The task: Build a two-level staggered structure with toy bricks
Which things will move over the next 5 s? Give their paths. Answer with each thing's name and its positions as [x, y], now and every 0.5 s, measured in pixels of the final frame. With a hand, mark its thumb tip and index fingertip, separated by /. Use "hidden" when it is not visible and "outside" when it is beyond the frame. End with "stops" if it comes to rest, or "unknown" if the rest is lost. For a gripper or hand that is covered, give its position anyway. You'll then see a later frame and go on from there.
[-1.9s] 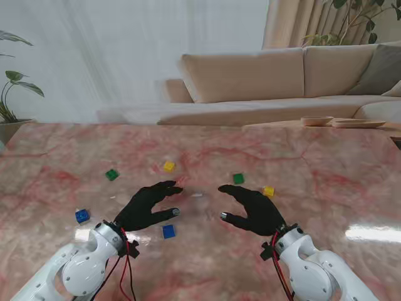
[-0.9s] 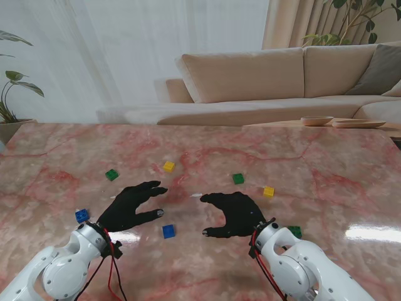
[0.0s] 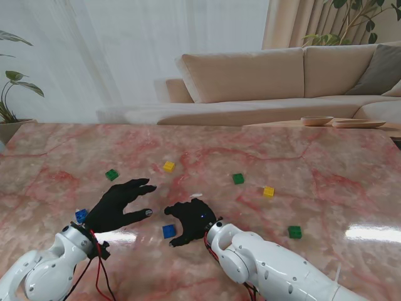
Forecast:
blue toy brick: [169, 231] [170, 232] [177, 224] [194, 209] [200, 205] stops
green toy brick: [238, 179] [238, 179] [238, 179] [238, 179] [238, 179] [238, 179] hidden [238, 179] [238, 179] [236, 181] [230, 189]
right robot hand: [170, 244]/[165, 212] [170, 240]/[167, 222] [178, 232]/[175, 215] [195, 217]/[192, 201] [201, 213]/[199, 196] [203, 211]/[205, 186] [223, 201]/[221, 169] [239, 188]/[234, 162] [243, 187]/[238, 166] [239, 188]/[236, 172] [232, 195]/[228, 180]

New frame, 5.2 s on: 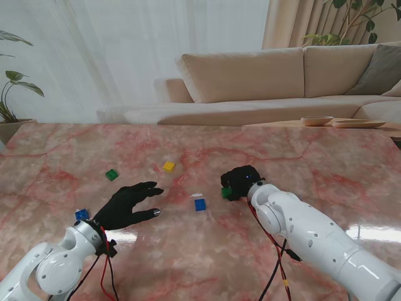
green toy brick: [227, 193] [218, 198] [210, 202] [208, 204] stops
left robot hand: [159, 212]/[163, 191] [159, 213]/[163, 191] [159, 213]/[163, 191] [159, 213]/[163, 191] [159, 213]/[163, 191] [159, 213]/[163, 191] [158, 207]/[162, 186] [153, 188]/[158, 170] [145, 173]/[158, 156] [147, 170]/[165, 152] [158, 175]/[175, 156]
right robot hand: [229, 199]/[224, 184] [220, 204]/[215, 189] [211, 209]/[207, 194] [209, 211]/[205, 195] [211, 211]/[210, 189] [230, 205]/[231, 176] [253, 200]/[255, 171] [253, 198]/[259, 170] [250, 197]/[255, 169] [250, 199]/[255, 170] [251, 201]/[256, 173]

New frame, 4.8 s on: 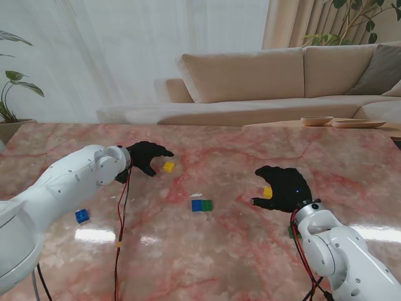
yellow toy brick: [169, 166] [169, 166] [168, 166] [166, 171] [166, 172] [166, 173] [168, 177] [168, 189] [173, 200] [180, 204] [186, 204]
left robot hand: [155, 174]/[173, 155] [165, 176]/[178, 159] [162, 178]/[175, 161] [161, 177]/[169, 165] [163, 178]/[169, 166] [165, 178]/[169, 167] [167, 183]/[170, 171] [169, 195]/[171, 182] [173, 207]/[174, 194] [181, 210]/[182, 198] [186, 211]/[187, 198]
right robot hand: [251, 201]/[256, 172] [252, 202]/[257, 174] [253, 203]/[258, 175] [253, 204]/[258, 176] [254, 204]/[258, 176] [253, 205]/[257, 177] [251, 205]/[255, 177] [249, 206]/[253, 178] stops

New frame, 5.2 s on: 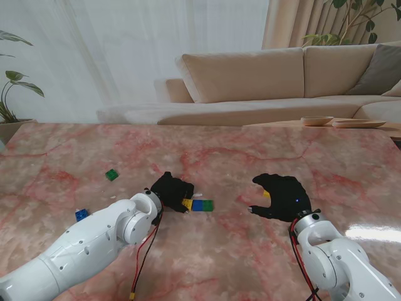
left robot hand: [187, 211]/[189, 198] [188, 210]/[190, 197] [189, 211]/[191, 197] [190, 211]/[191, 196] [191, 206]/[192, 182] [186, 203]/[185, 173] [179, 203]/[178, 173] [176, 202]/[175, 173] stops
right robot hand: [249, 209]/[253, 181] [250, 210]/[254, 182] [250, 210]/[254, 182] [249, 211]/[254, 182] [251, 210]/[255, 181] [258, 206]/[263, 179] [274, 210]/[279, 181] [290, 225]/[292, 194] [295, 234]/[295, 206] [295, 235]/[294, 213] [294, 236]/[293, 219]

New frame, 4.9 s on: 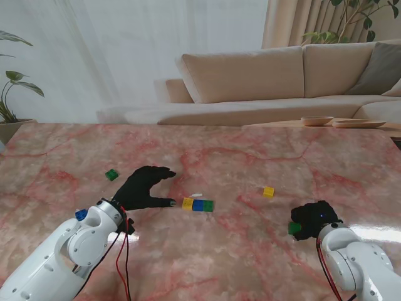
green toy brick: [294, 228] [291, 227] [275, 215] [244, 209] [231, 208] [229, 209] [227, 209] [226, 209] [226, 209] [223, 208] [220, 206]
right robot hand: [295, 236]/[293, 219] [292, 235]/[290, 218] [276, 223]/[274, 206] [245, 217]/[242, 199] [232, 215]/[229, 198] [231, 216]/[228, 200] [230, 217]/[226, 200] [228, 216]/[224, 200] [228, 217]/[224, 200] [224, 215]/[221, 199] [221, 213]/[219, 197]

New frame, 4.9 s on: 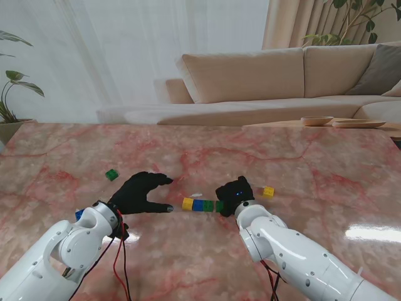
yellow toy brick: [268, 191] [268, 191] [268, 191] [268, 191] [268, 191] [268, 191] hidden [268, 191] [268, 191] [269, 189] [254, 189]
right robot hand: [222, 213]/[219, 198] [219, 213]/[219, 197] [217, 213]/[217, 197] [217, 213]/[215, 196] [215, 213]/[214, 195] [221, 204]/[221, 181] [240, 198]/[242, 172] [262, 197]/[265, 171] [266, 198]/[269, 176] [267, 196]/[268, 179] [252, 196]/[253, 179]

